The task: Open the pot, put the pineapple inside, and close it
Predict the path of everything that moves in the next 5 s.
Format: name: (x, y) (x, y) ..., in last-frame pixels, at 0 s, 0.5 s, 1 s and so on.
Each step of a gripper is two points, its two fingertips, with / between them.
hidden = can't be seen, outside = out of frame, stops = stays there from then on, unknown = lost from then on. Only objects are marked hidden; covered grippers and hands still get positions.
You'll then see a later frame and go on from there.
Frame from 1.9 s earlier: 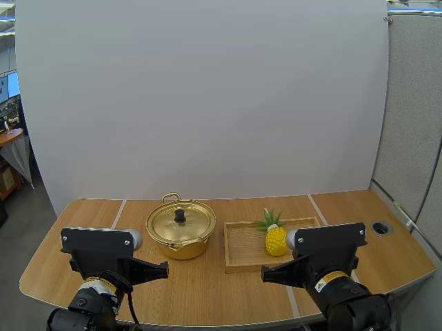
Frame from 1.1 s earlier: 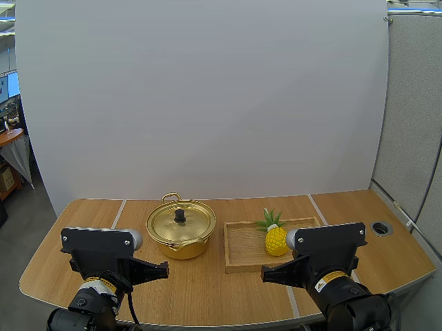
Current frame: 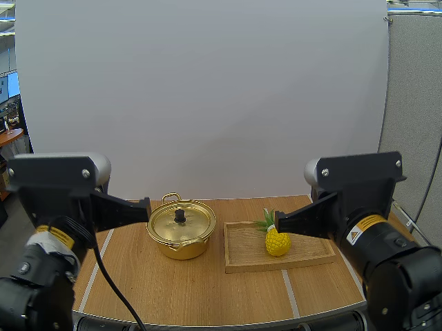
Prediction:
left gripper: (52, 183)/(104, 184) (39, 173)/(94, 172) (71, 173)/(119, 174) (99, 191)/(140, 193) (117, 203)/(151, 208) (132, 211)/(161, 221) (148, 210)/(175, 220) (164, 207)/(189, 216) (167, 210)/(191, 219) (171, 216)/(189, 222) (174, 210)/(184, 214)
right gripper: (316, 190)/(365, 186) (327, 178)/(380, 175) (312, 184)/(358, 182) (296, 204)/(335, 202) (290, 213)/(327, 211) (286, 219)/(322, 217) stops

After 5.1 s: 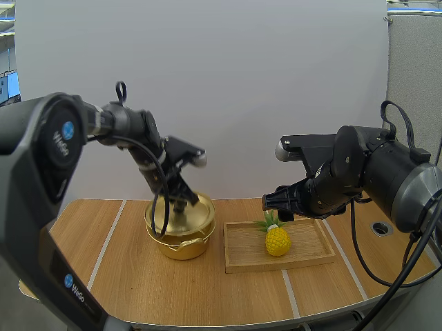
gold pot lid with black knob: (180, 214) (164, 101) (152, 29) (152, 22) stops
yellow toy pineapple: (276, 234) (276, 234) (276, 234) (276, 234) (276, 234) (276, 234) (276, 234) (276, 234) (275, 234) (273, 234) (254, 181)
left gripper: (174, 208)/(184, 212) (156, 97)/(167, 102) (144, 23)/(155, 28) (143, 17)/(155, 21) stops
right gripper: (285, 219)/(321, 217) (285, 219)/(321, 217) (284, 219)/(320, 216) (278, 218)/(312, 216) (269, 222)/(301, 220) (262, 233)/(293, 231) (263, 236)/(293, 233) (264, 237)/(294, 234) (263, 248)/(290, 244) (262, 248)/(287, 245) (247, 199)/(274, 194)

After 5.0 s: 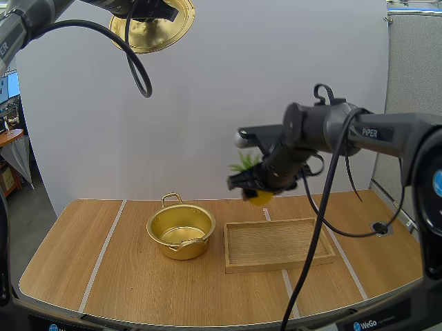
yellow toy pineapple: (254, 181) (186, 181) (165, 198) (173, 213) (180, 222) (182, 228) stops
right gripper: (247, 199)/(274, 194) (180, 201)/(208, 192) (160, 217)/(185, 207) (168, 230)/(192, 220) (175, 238)/(200, 228) (176, 242)/(202, 231) (174, 243)/(202, 232) (168, 200)/(200, 188) (202, 183)/(240, 170) (251, 234)/(297, 214) (280, 221)/(331, 209)

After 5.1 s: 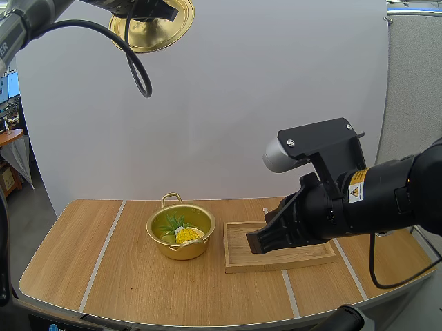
gold pot lid with black knob: (152, 22) (152, 22) (149, 50) (150, 95) (157, 160) (166, 187) (173, 208) (179, 217) (183, 218) stops
left gripper: (143, 17)/(155, 21) (143, 17)/(155, 21) (140, 44)/(152, 49) (141, 88)/(153, 93) (149, 154)/(160, 158) (160, 182)/(170, 186) (168, 203)/(177, 207) (173, 213)/(183, 216) (177, 215)/(187, 218) (176, 217)/(186, 220) (173, 218)/(187, 223)
right gripper: (285, 215)/(336, 205) (298, 199)/(351, 195) stops

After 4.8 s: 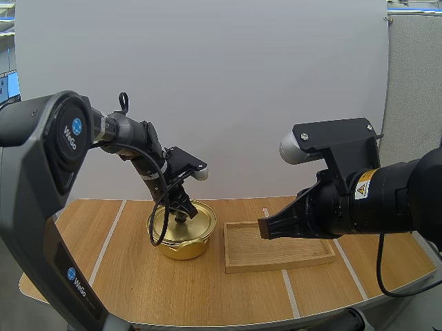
left gripper: (175, 218)/(185, 221) (168, 217)/(190, 226) (148, 180)/(179, 191) (128, 142)/(169, 157) (102, 127)/(153, 140) (67, 147)/(128, 151) (45, 161)/(108, 153) (57, 166)/(110, 164) (71, 197)/(119, 193) (80, 215)/(125, 213) (87, 229)/(130, 229)
right gripper: (300, 197)/(354, 193) (300, 197)/(354, 193) (300, 197)/(354, 193) (300, 197)/(354, 193) (301, 196)/(354, 193) (303, 195)/(356, 191) (310, 190)/(364, 188) (311, 174)/(366, 176) (304, 202)/(350, 200) (300, 220)/(343, 217) (296, 234)/(337, 230)

